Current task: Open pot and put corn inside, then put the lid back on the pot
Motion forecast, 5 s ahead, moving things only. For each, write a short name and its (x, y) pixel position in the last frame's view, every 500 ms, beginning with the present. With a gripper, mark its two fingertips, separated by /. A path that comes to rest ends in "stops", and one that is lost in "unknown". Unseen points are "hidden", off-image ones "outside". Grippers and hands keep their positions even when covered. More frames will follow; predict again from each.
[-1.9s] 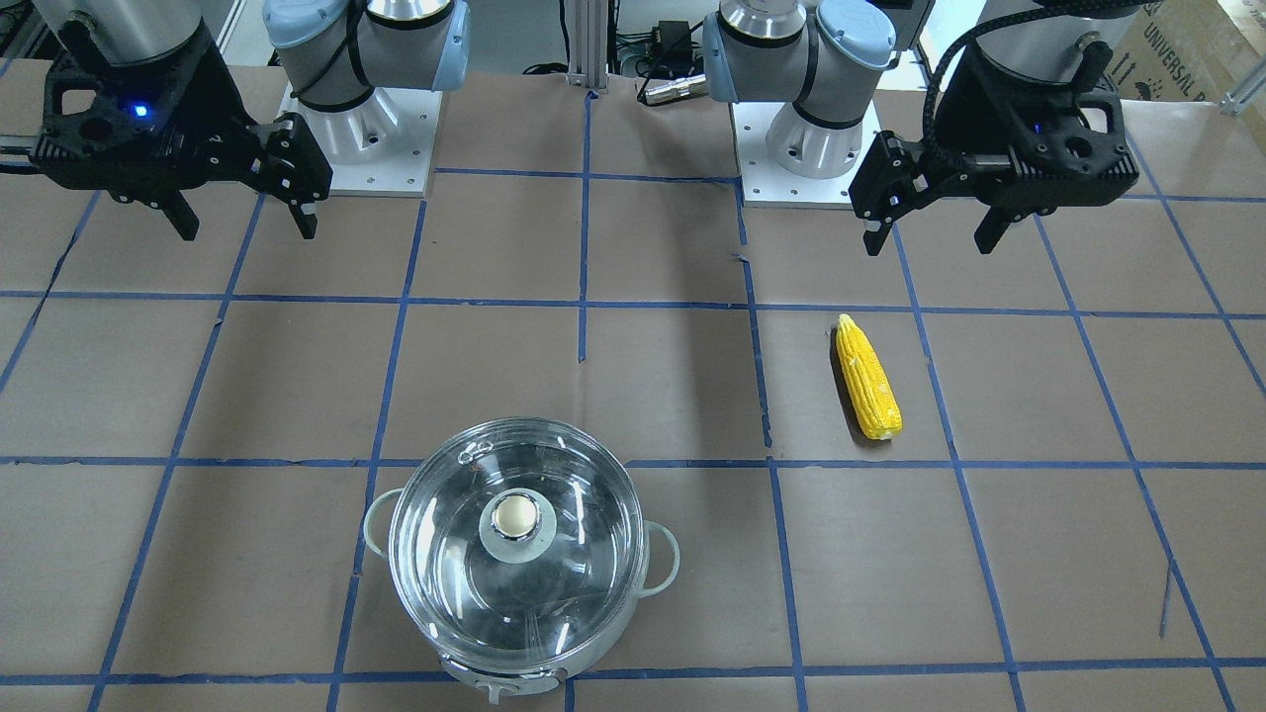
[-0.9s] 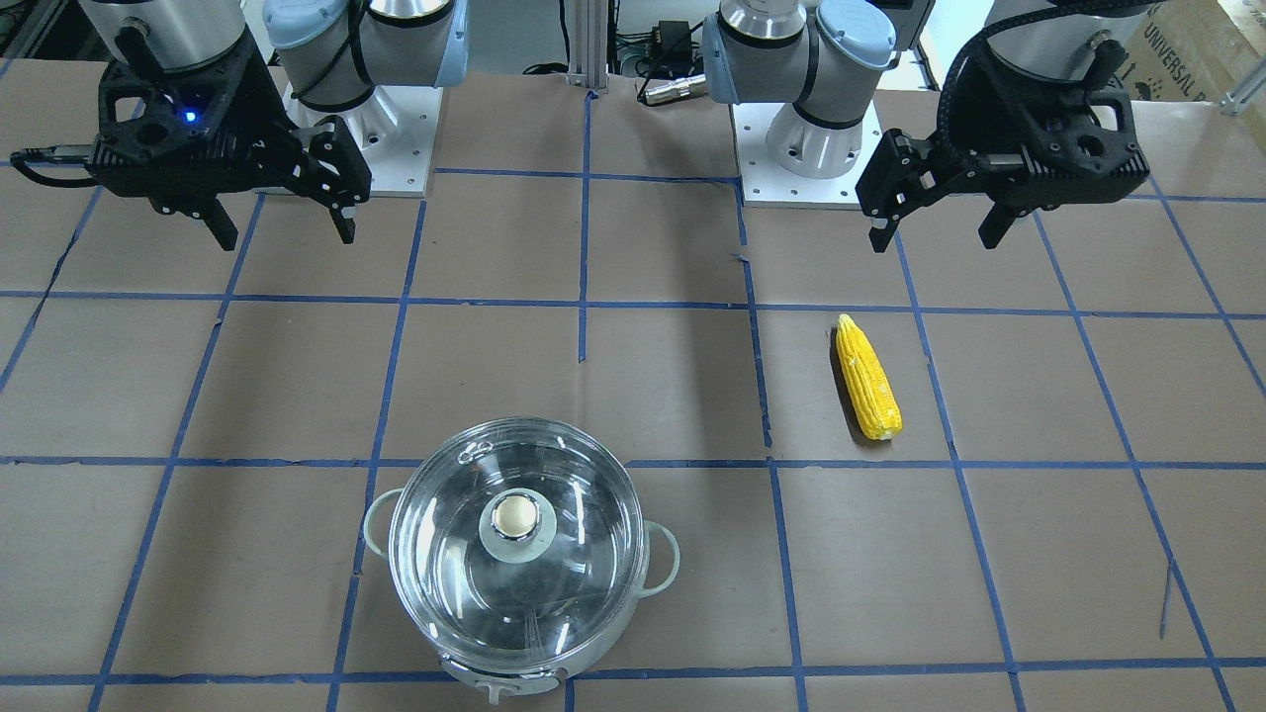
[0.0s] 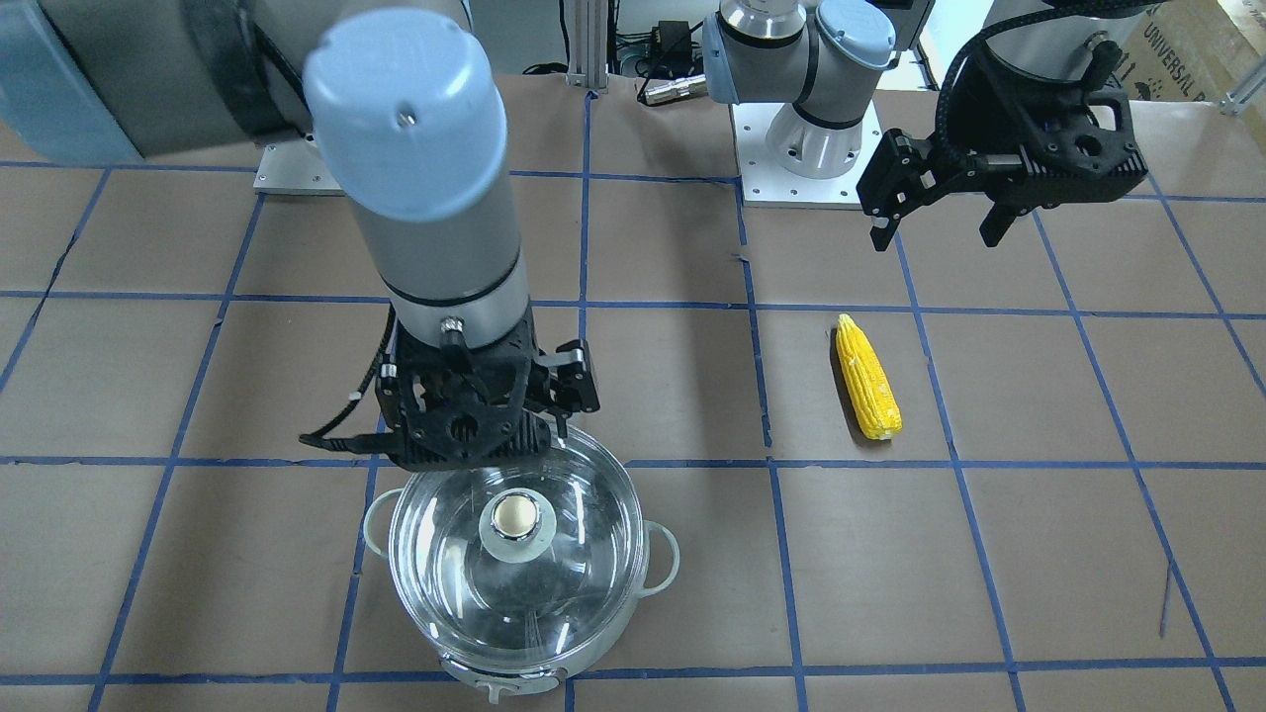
glass pot lid: (516, 538) (516, 538) (516, 538) (516, 538) (514, 534) (477, 503) (385, 428) (299, 360) (255, 320) (266, 320) (277, 325)
robot's left gripper: (983, 242)/(881, 245) (984, 241)/(881, 245) (983, 243)/(880, 246) (981, 244)/(879, 246) (981, 244)/(879, 246) (984, 243)/(881, 245) (975, 263)/(877, 266) (968, 329)/(888, 333) (915, 384)/(847, 388) (897, 400)/(835, 402) (879, 402)/(848, 403)
robot's right gripper: (555, 428)/(449, 436) (572, 476)/(475, 483) (570, 511)/(476, 518) (565, 521)/(480, 527) (543, 523)/(491, 527) (535, 507)/(483, 510) (456, 423)/(394, 429) (306, 331)/(240, 337) (272, 298)/(209, 303) (293, 285)/(236, 289) (302, 295)/(246, 299)

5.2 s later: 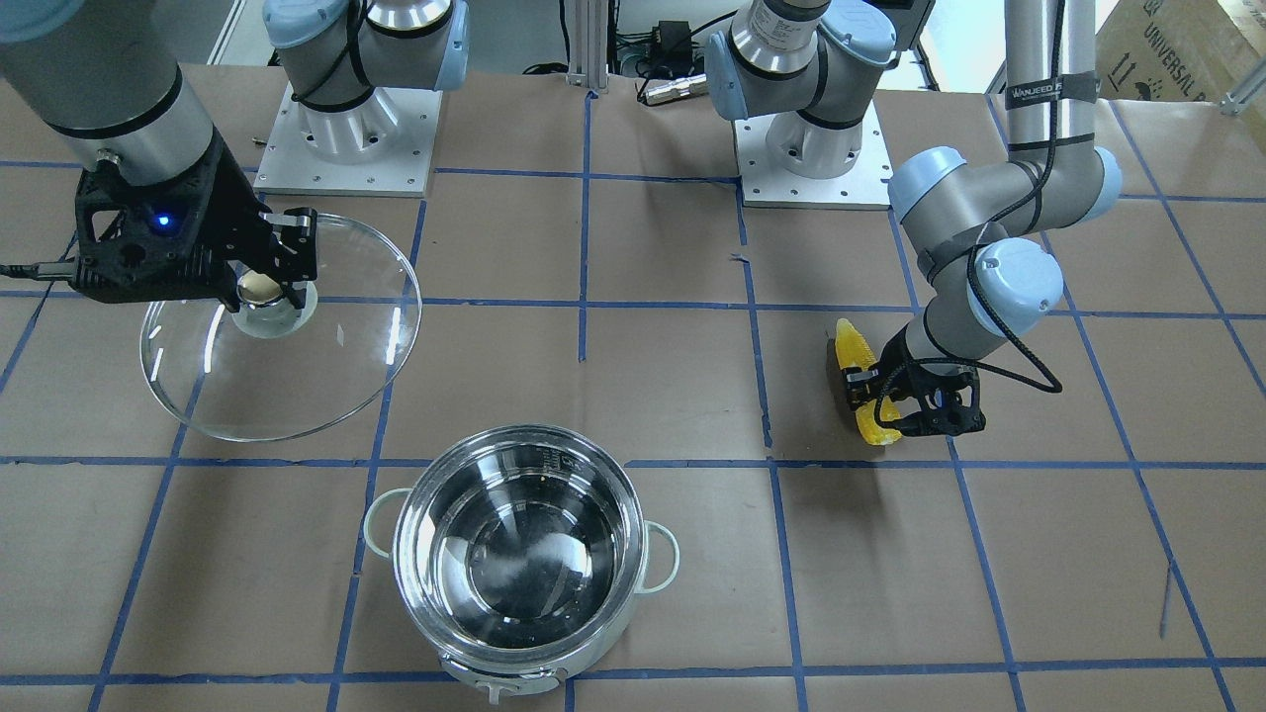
glass pot lid: (281, 326) (274, 335) (268, 338) (256, 339) (239, 341) (231, 343) (235, 344) (258, 355) (353, 413) (429, 461) (465, 488)
yellow corn cob: (866, 382) (846, 420) (729, 495) (621, 541) (561, 545) (530, 551) (544, 558) stops
robot's left gripper: (876, 406)/(849, 407) (862, 440)/(839, 441) (753, 524)/(723, 521) (612, 587)/(580, 584) (546, 561)/(517, 557) (539, 550)/(512, 545) (573, 562)/(503, 553) (640, 572)/(543, 564) (804, 485)/(698, 479) (941, 305)/(840, 305) (952, 251)/(850, 249)
robot's right gripper: (301, 304)/(245, 307) (291, 314)/(233, 317) (291, 312)/(233, 315) (269, 313)/(211, 315) (250, 315)/(191, 316) (251, 319)/(192, 320) (253, 321)/(195, 322) (269, 319)/(210, 321) (377, 368)/(318, 375) (469, 450)/(413, 461) (515, 496)/(462, 509)

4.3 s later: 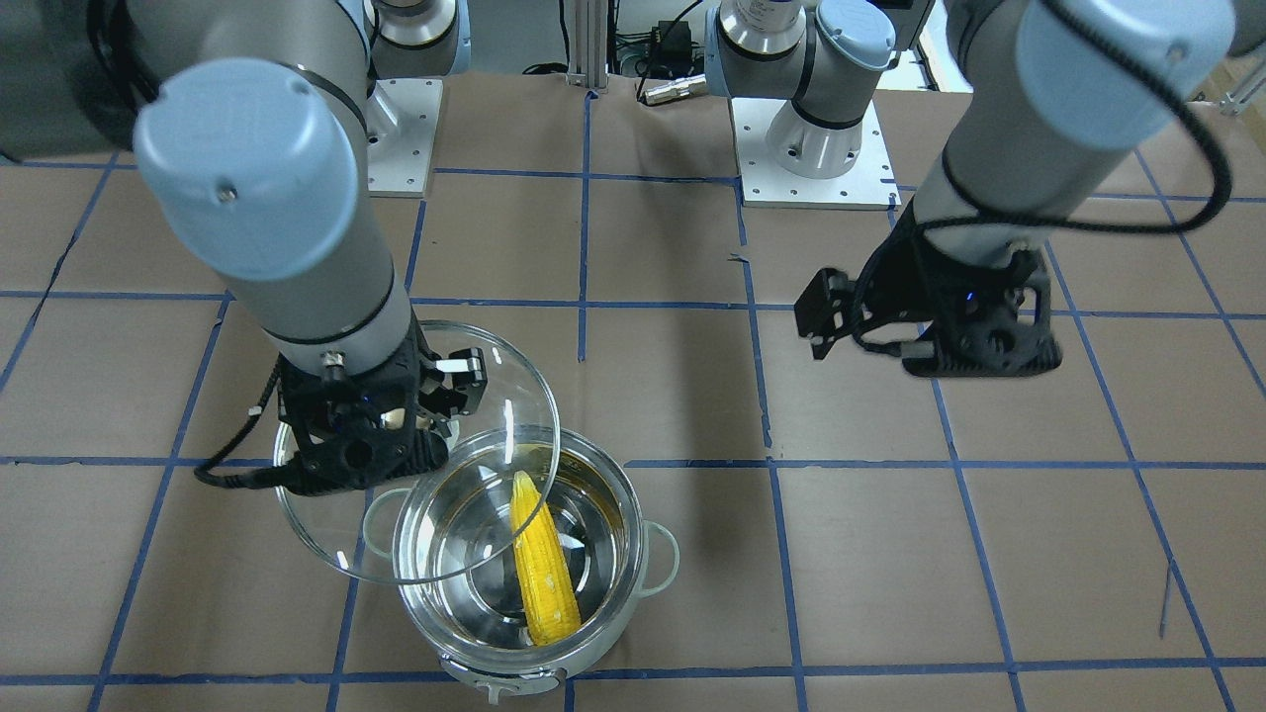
glass pot lid: (417, 453) (453, 479) (489, 505) (515, 525) (517, 528) stops
robot's left gripper: (915, 361)/(811, 361) (952, 248)/(851, 247) (953, 272)/(850, 270) (950, 267)/(847, 264) (961, 263)/(858, 262) (962, 263)/(859, 262) (962, 264)/(859, 263) (961, 265)/(858, 264) (959, 267)/(857, 266) (956, 260)/(855, 260) (972, 259)/(870, 262)
robot's right gripper: (445, 427)/(388, 438) (503, 485)/(448, 497) (534, 504)/(482, 518) (543, 508)/(492, 522) (546, 511)/(496, 524) (546, 515)/(496, 529) (549, 518)/(490, 533) (562, 513)/(467, 538) (513, 452)/(410, 475) (435, 347)/(330, 362) (387, 269)/(275, 280)

